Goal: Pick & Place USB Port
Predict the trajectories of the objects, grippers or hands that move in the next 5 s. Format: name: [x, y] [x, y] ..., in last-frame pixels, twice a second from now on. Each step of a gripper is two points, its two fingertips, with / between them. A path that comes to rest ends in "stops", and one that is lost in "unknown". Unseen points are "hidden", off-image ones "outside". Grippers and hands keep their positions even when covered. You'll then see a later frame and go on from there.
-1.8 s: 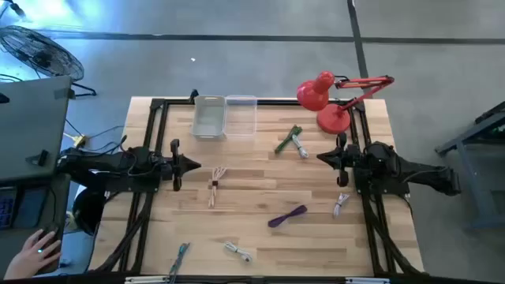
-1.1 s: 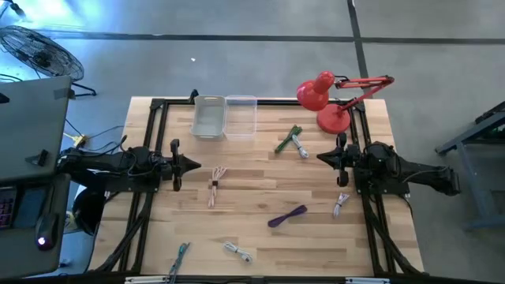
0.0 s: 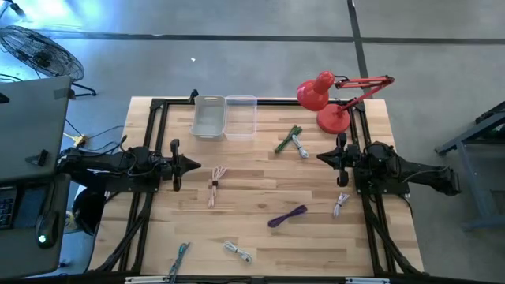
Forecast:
robot's left gripper: [201, 167]/[201, 167] [201, 167]/[201, 167] [201, 166]/[201, 166] [201, 160]/[201, 162] [200, 155]/[201, 163] [201, 157]/[201, 166] [204, 164]/[203, 172] [204, 173]/[201, 181] [210, 174]/[204, 180] [207, 177]/[200, 180] [215, 187]/[208, 190]
robot's right gripper: [317, 157]/[317, 157] [317, 157]/[317, 157] [317, 157]/[317, 156] [317, 154]/[317, 152] [319, 157]/[319, 147] [306, 156]/[307, 145] [289, 169]/[288, 158] [284, 167]/[283, 156] [283, 166]/[282, 156] [281, 167]/[280, 156] [280, 168]/[279, 157]

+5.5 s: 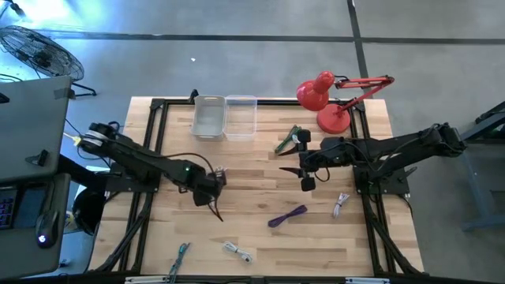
pink bundled USB cable: [215, 186] [215, 186] [215, 186] [215, 186] [216, 185] [218, 178] [219, 174] hidden hidden [210, 110] [212, 112]
robot's left gripper: [214, 182]/[207, 182] [216, 176]/[209, 177] [217, 174]/[210, 175] [220, 177]/[213, 177] [221, 175]/[215, 176] [219, 170]/[219, 170] [217, 161]/[217, 161] [206, 134]/[206, 135] [190, 100]/[190, 100] [195, 104]/[195, 104] [207, 118]/[207, 118]
robot's right gripper: [278, 168]/[277, 157] [278, 168]/[277, 156] [278, 168]/[277, 157] [278, 168]/[277, 157] [278, 168]/[277, 157] [278, 167]/[277, 156] [278, 168]/[278, 157] [280, 169]/[279, 158] [280, 170]/[279, 159] [282, 172]/[281, 161] [284, 180]/[282, 170]

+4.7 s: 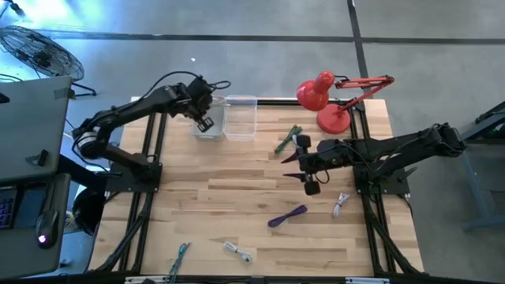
pink bundled USB cable: [210, 110] [213, 113] [215, 114] [214, 117] [214, 119] [213, 121] hidden hidden hidden hidden [213, 122]
robot's left gripper: [202, 112]/[202, 112] [208, 118]/[208, 118] [209, 124]/[209, 124] [206, 124]/[206, 124] [205, 122]/[205, 122] [203, 112]/[205, 114] [225, 94]/[226, 98] [215, 114]/[214, 118] [218, 131]/[217, 135] [233, 148]/[232, 152] [241, 165]/[239, 169]
robot's right gripper: [283, 176]/[281, 165] [286, 184]/[283, 173] [290, 196]/[286, 186] [296, 207]/[291, 196] [299, 207]/[294, 197] [299, 209]/[294, 199] [296, 201]/[292, 191] [315, 183]/[314, 173] [336, 206]/[332, 196] [345, 210]/[339, 201] [345, 212]/[339, 203]

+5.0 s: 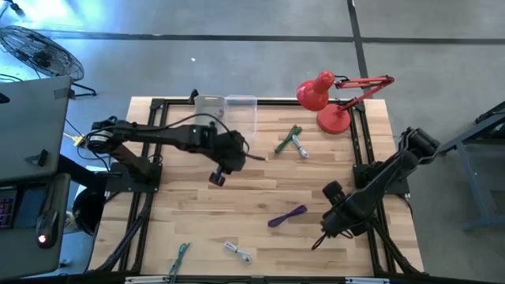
lavender bundled USB cable: hidden hidden hidden hidden hidden [285, 166] [254, 139] [239, 113] hidden hidden hidden
robot's left gripper: [241, 165]/[239, 169] [245, 173]/[243, 177] [246, 174]/[244, 178] [246, 172]/[244, 176] [237, 158]/[235, 162] [216, 144]/[215, 149] [195, 137]/[195, 143] [189, 143]/[189, 148] [190, 148]/[189, 153] stops
robot's right gripper: [345, 212]/[339, 203] [343, 214]/[336, 206] [346, 211]/[340, 203] [339, 204]/[339, 204] [303, 184]/[303, 184] [277, 162]/[277, 161] [245, 136]/[245, 135] [230, 111]/[230, 111] [234, 102]/[235, 102] [232, 111]/[234, 109] [227, 116]/[232, 110]

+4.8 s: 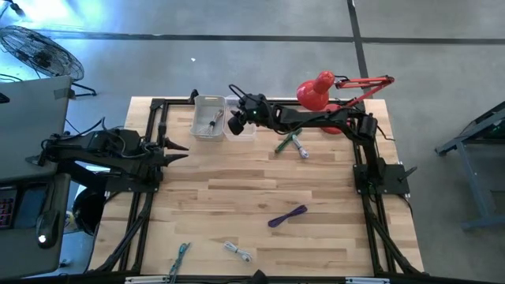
light grey bundled USB cable: [300, 146] [300, 146] [300, 146] hidden hidden [300, 146] [300, 146] [300, 146] [300, 146] [304, 153] [310, 165]
robot's left gripper: [189, 150]/[188, 155] [188, 151]/[187, 156] [188, 150]/[187, 155] [188, 148]/[187, 153] [188, 146]/[187, 151] [190, 145]/[190, 149] [196, 144]/[196, 149] stops
robot's right gripper: [231, 112]/[236, 107] [226, 140]/[226, 131] [266, 142]/[270, 132] [277, 146]/[280, 137] [284, 152]/[284, 143] [285, 150]/[284, 141] [284, 151]/[283, 142] [283, 153]/[282, 145] [280, 152]/[279, 144] [280, 150]/[280, 146] [278, 146]/[278, 146]

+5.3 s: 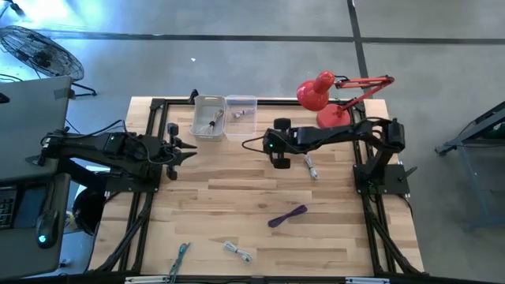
green bundled USB cable: hidden [256, 160] [251, 165] [244, 172] [240, 174] [238, 176] [236, 174] [235, 172] [233, 170] [222, 155] [190, 125]
robot's left gripper: [197, 147]/[197, 152] [209, 156]/[209, 161] [213, 155]/[212, 161] [218, 152]/[217, 164] [234, 165]/[230, 177] [239, 165]/[236, 177] [239, 165]/[237, 177] [240, 166]/[238, 176] [239, 168]/[239, 169] [226, 150]/[226, 151] [194, 120]/[195, 121]
robot's right gripper: [273, 143]/[273, 142] [257, 154]/[257, 154] [253, 167]/[253, 167] [239, 176]/[239, 176] [235, 181]/[235, 181] [233, 182]/[233, 182] [229, 180]/[229, 180] [228, 177]/[228, 177] [229, 175]/[229, 175] [234, 161]/[235, 157] [237, 157]/[239, 149]

